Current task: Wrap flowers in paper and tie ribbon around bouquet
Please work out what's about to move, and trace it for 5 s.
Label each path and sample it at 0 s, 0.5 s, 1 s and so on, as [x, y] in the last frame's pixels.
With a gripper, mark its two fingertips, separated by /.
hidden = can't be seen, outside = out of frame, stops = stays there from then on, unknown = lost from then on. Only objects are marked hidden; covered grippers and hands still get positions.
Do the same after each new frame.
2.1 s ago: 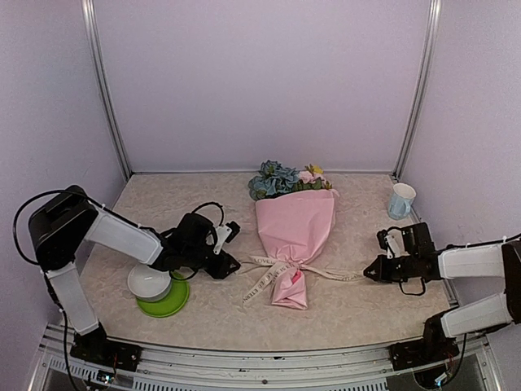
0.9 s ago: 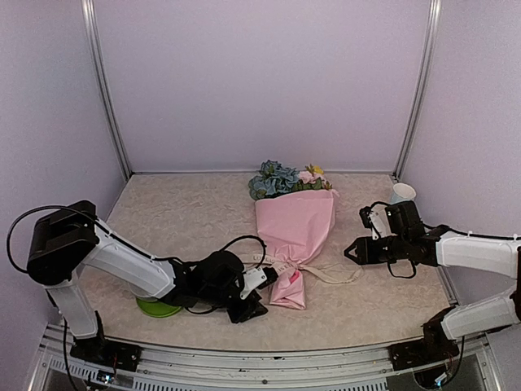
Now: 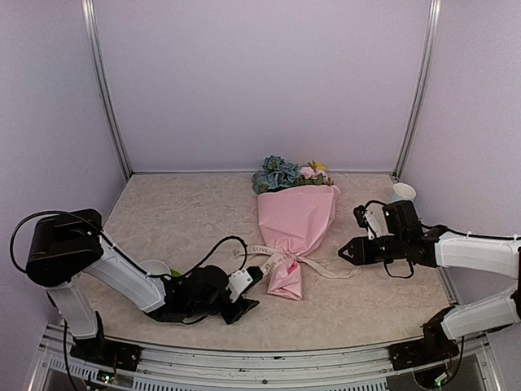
cream printed ribbon: [288, 266] [288, 266] [290, 267] [288, 268] [284, 269] [278, 272] [274, 276] [272, 280] stops
robot's left gripper: [248, 290]/[257, 302] [259, 283]/[268, 294] [266, 281]/[273, 290] [261, 289]/[261, 289] [240, 311]/[240, 311] [222, 323]/[222, 323] [217, 283]/[244, 306] [218, 223]/[241, 230] [230, 253]/[246, 250] [240, 260]/[252, 254] [239, 258]/[252, 251]
robot's right gripper: [339, 253]/[348, 252] [268, 265]/[275, 260] [275, 279]/[282, 275] [276, 277]/[283, 273] [291, 243]/[298, 239] [331, 260]/[346, 258] [329, 261]/[342, 259] [328, 265]/[346, 259] [325, 265]/[336, 261] [326, 264]/[326, 264] [325, 264]/[325, 264]

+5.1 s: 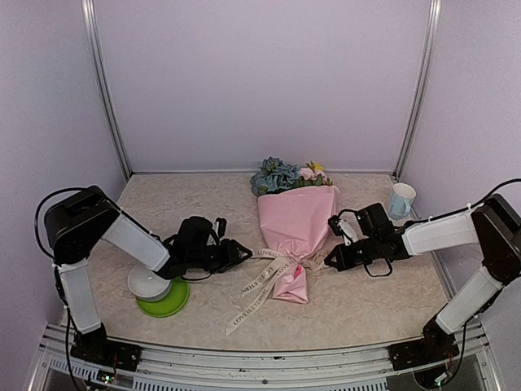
cream printed ribbon: [272, 280] [272, 279] [284, 270] [284, 273] [286, 273] [287, 272] [289, 266] [291, 260] [293, 258] [293, 262] [293, 263]
robot's left gripper: [242, 259]/[250, 254] [251, 241]/[251, 241] [279, 205]/[279, 205] [265, 221]/[265, 221] [263, 222]/[263, 222] [250, 232]/[250, 232] [246, 260]/[246, 260] [244, 273]/[245, 273] [245, 275]/[245, 275] [236, 254]/[236, 254] [232, 260]/[233, 260]
robot's right gripper: [325, 262]/[325, 262] [322, 273]/[322, 273] [328, 307]/[328, 307] [331, 322]/[331, 322] [333, 326]/[333, 326] [331, 304]/[331, 304] [319, 205]/[319, 205] [337, 201]/[337, 201] [338, 207]/[338, 207] [356, 269]/[356, 269] [366, 265]/[366, 265]

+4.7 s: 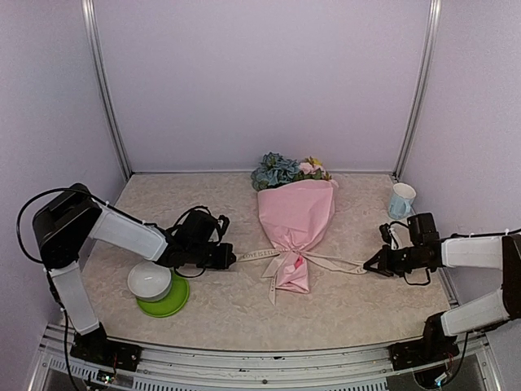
robot's left gripper: [233, 259]/[233, 259] [231, 260]/[234, 260] [221, 232]/[240, 238] [251, 277]/[263, 290] [259, 270]/[269, 281] [266, 273]/[266, 273] [256, 285]/[256, 285] [246, 266]/[259, 277] [266, 270]/[270, 277] [268, 273]/[269, 276] [272, 272]/[272, 272]
robot's right gripper: [366, 266]/[366, 266] [365, 265]/[368, 267] [378, 228]/[387, 230] [348, 245]/[356, 245] [343, 247]/[351, 247] [343, 248]/[350, 248] [315, 254]/[320, 253] [289, 261]/[294, 260] [292, 261]/[297, 259] stops

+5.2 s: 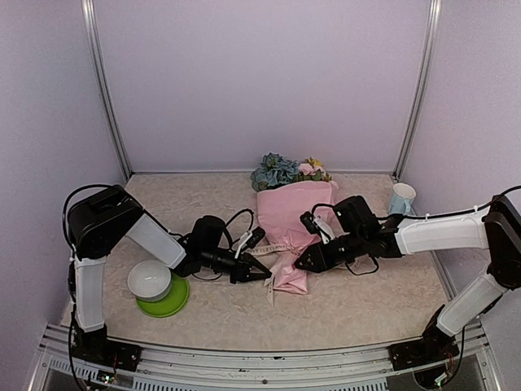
cream printed ribbon: [291, 262] [287, 264] [281, 272] [281, 267] [281, 263] [281, 263] [281, 263] [274, 265] [261, 269] [259, 271] [258, 274]
robot's left gripper: [270, 275]/[270, 275] [262, 277]/[262, 277] [240, 301]/[240, 301] [227, 313]/[227, 313] [219, 252]/[242, 259] [241, 280]/[258, 294] [253, 288]/[266, 299] [256, 295]/[256, 295] [222, 302]/[222, 302] [208, 322]/[208, 322] [219, 300]/[242, 317]
robot's right gripper: [295, 265]/[301, 263] [278, 274]/[284, 272] [281, 273]/[287, 271] [289, 244]/[295, 242] [321, 255]/[329, 254] [317, 256]/[324, 256] [313, 259]/[320, 258] [286, 270]/[292, 267] [277, 269]/[284, 266] [328, 237]/[338, 237] [321, 260]/[331, 260]

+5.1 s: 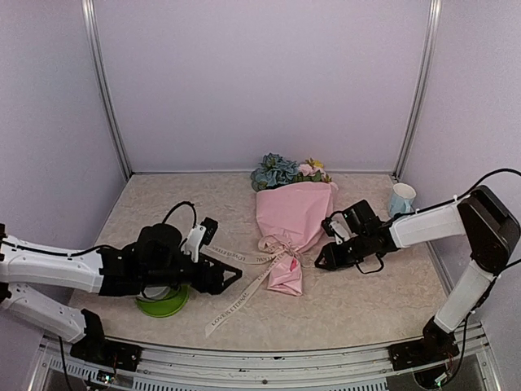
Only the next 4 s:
robot's left gripper: [221, 265]/[241, 273] [246, 235]/[260, 238] [260, 245]/[266, 246] [265, 240]/[265, 240] [247, 244]/[247, 244] [244, 247]/[244, 247] [247, 256]/[247, 256] [243, 264]/[250, 265] [192, 196]/[220, 193]
robot's right gripper: [316, 264]/[326, 263] [320, 266]/[320, 266] [320, 265]/[320, 265] [322, 265]/[322, 265] [330, 278]/[330, 278] [332, 279]/[332, 279] [338, 270]/[339, 270] [347, 263]/[355, 263] [369, 221]/[396, 224]

